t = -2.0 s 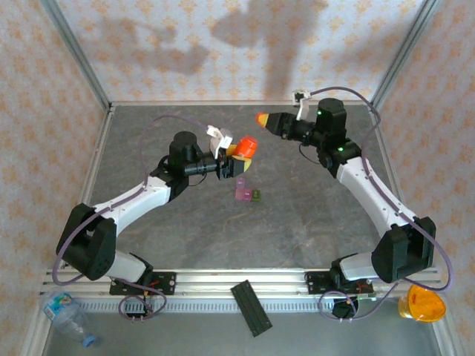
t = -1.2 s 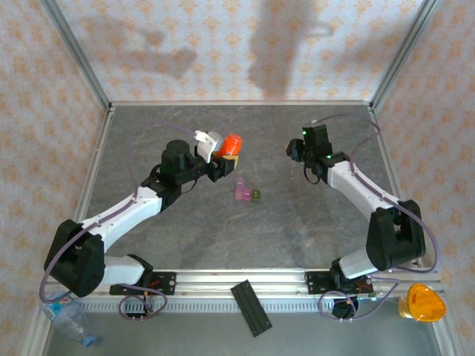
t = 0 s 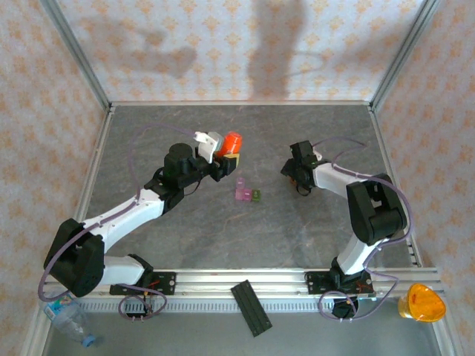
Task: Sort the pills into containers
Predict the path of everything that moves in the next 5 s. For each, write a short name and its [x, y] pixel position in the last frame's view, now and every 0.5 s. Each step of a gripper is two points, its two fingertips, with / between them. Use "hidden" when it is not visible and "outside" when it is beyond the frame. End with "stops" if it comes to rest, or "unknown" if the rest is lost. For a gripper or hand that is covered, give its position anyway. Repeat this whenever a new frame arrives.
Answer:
orange pill bottle: [229, 146] [223, 161] [223, 185] [224, 186] [226, 190] [228, 193] [229, 195] [231, 197] stops
robot's left gripper: [228, 147]/[237, 155] [220, 162]/[230, 169] [220, 186]/[230, 193] [220, 186]/[230, 193] [223, 194]/[232, 200] [223, 199]/[233, 204] stops
robot's right gripper: [289, 170]/[304, 180] [261, 140]/[278, 151] [251, 119]/[268, 134] [244, 113]/[260, 129] [245, 115]/[260, 131] [264, 147]/[282, 157] [263, 177]/[279, 182] [258, 185]/[272, 189] [257, 191]/[269, 194] stops

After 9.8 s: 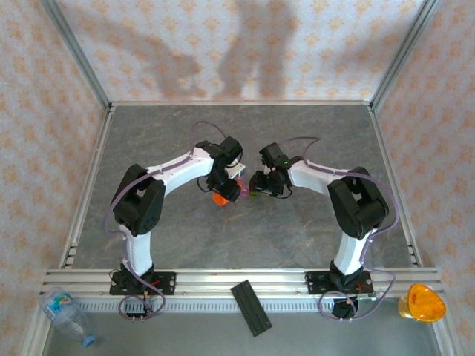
orange pill bottle: [228, 192] [228, 192] [228, 192] [227, 191] [228, 191] [228, 192] [228, 193] [229, 191] [230, 184] [232, 175] [237, 154]
robot's left gripper: [223, 193]/[233, 199] [223, 192]/[233, 198] [223, 194]/[233, 200] [223, 193]/[233, 199] [224, 192]/[234, 198] [223, 193]/[233, 199] [223, 192]/[233, 198] [224, 193]/[234, 198] [226, 187]/[236, 193] [231, 174]/[240, 181] [237, 154]/[247, 161]
robot's right gripper: [253, 190]/[262, 192] [253, 190]/[262, 192] [253, 189]/[262, 192] [253, 189]/[262, 192] [253, 189]/[262, 192] [253, 189]/[262, 191] [253, 189]/[262, 191] [253, 189]/[264, 192] [255, 186]/[267, 188] [259, 171]/[273, 175] [275, 161]/[292, 168]

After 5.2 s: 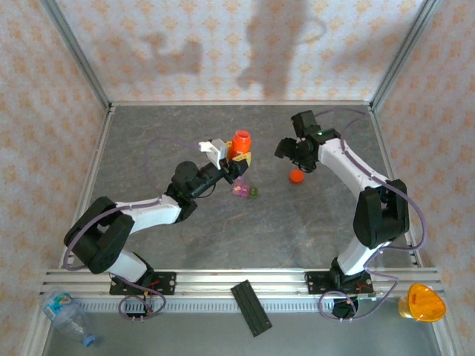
orange pill bottle: [240, 145] [237, 136] [238, 136] [238, 136] [238, 136] [237, 136] [239, 143] [242, 153] [245, 162] [249, 164] [249, 165]
orange bottle cap: [296, 176] [296, 176] [296, 176] [296, 176] [296, 176] [297, 176] [291, 165] [284, 152] [277, 140] [268, 149] [263, 154]
robot's left gripper: [240, 145]/[249, 153] [238, 134]/[247, 143] [239, 135]/[248, 145] [239, 135]/[248, 145] [238, 135]/[247, 144] [239, 135]/[247, 145] [236, 143]/[246, 152] [237, 152]/[246, 161] [244, 158]/[253, 167] [250, 159]/[258, 170] [251, 160]/[259, 171]
robot's right gripper: [281, 155]/[300, 163] [293, 158]/[312, 165] [293, 167]/[312, 173] [289, 174]/[306, 178] [290, 176]/[305, 179] [292, 176]/[302, 178] [281, 152]/[291, 154] [277, 140]/[288, 143] [272, 139]/[283, 140] [265, 147]/[275, 147] [260, 153]/[270, 152]

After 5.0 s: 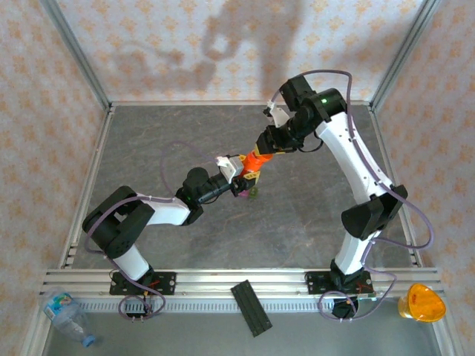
orange pill bottle: [249, 165] [252, 169] [252, 169] [251, 171] [251, 170] [252, 164] [255, 156] [257, 148] [260, 144] stops
orange bottle cap: [263, 154] [261, 158] [260, 159] [259, 160] [259, 159] [259, 153] [260, 144] [261, 135] [263, 131] stops
robot's left gripper: [251, 160]/[259, 171] [253, 163]/[260, 174] [253, 163]/[260, 175] [251, 166]/[258, 177] [251, 164]/[258, 176] [252, 161]/[260, 173] [253, 162]/[261, 173] [259, 147]/[266, 156] [264, 142]/[270, 150] stops
robot's right gripper: [260, 153]/[270, 152] [258, 158]/[268, 158] [256, 160]/[265, 160] [255, 163]/[263, 162] [253, 160]/[263, 160] [248, 156]/[263, 156] [253, 135]/[271, 138] [274, 116]/[293, 120] [262, 124]/[281, 122] [256, 127]/[274, 125] [256, 128]/[271, 125]

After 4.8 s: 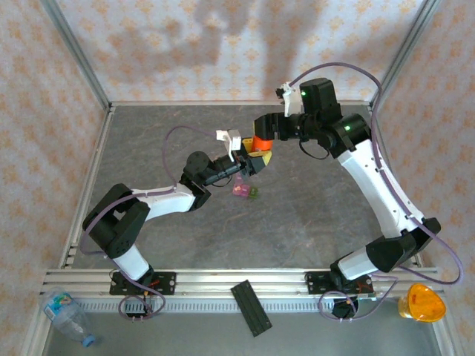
orange pill bottle: [261, 144] [261, 144] [260, 147] [259, 151] [257, 151] [255, 151] [254, 151] [250, 152] [249, 147] [249, 154] [249, 161]
orange bottle cap: [263, 131] [263, 131] [262, 134] [261, 138] [260, 139] [258, 138] [257, 138] [254, 139] [252, 133] [253, 141] [255, 149]
robot's left gripper: [264, 142]/[270, 151] [264, 143]/[270, 151] [262, 145]/[268, 154] [260, 151]/[266, 160] [259, 150]/[265, 159] [257, 150]/[264, 159] [255, 149]/[262, 158] [252, 150]/[260, 158] [251, 144]/[259, 153] [249, 150]/[257, 159] [251, 158]/[258, 168]
robot's right gripper: [255, 127]/[271, 125] [256, 129]/[269, 127] [255, 132]/[265, 130] [255, 138]/[265, 137] [256, 136]/[265, 136] [252, 137]/[262, 137] [251, 137]/[261, 138] [250, 137]/[260, 139] [240, 133]/[261, 136] [265, 118]/[285, 122] [254, 141]/[272, 141]

